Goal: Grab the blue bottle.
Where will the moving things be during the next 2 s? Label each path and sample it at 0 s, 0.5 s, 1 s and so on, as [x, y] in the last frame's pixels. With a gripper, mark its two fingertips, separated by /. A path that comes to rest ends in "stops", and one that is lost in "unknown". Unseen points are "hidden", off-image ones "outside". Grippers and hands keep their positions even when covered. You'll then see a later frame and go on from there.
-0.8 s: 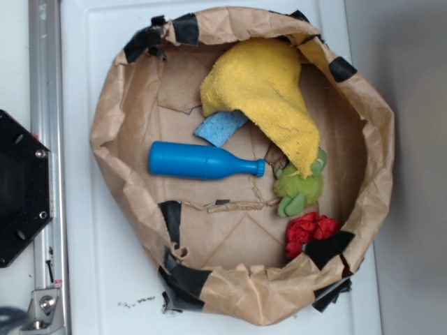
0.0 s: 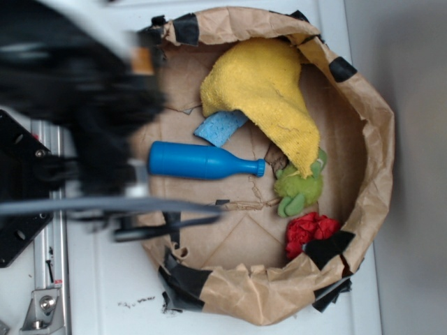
blue plastic bottle: [203, 161] [203, 161] hidden hidden [211, 149]
black robot gripper: [115, 136]/[122, 80] [220, 148]/[233, 95] [229, 176]/[241, 121] [218, 195]/[226, 139] [220, 171]/[220, 119]

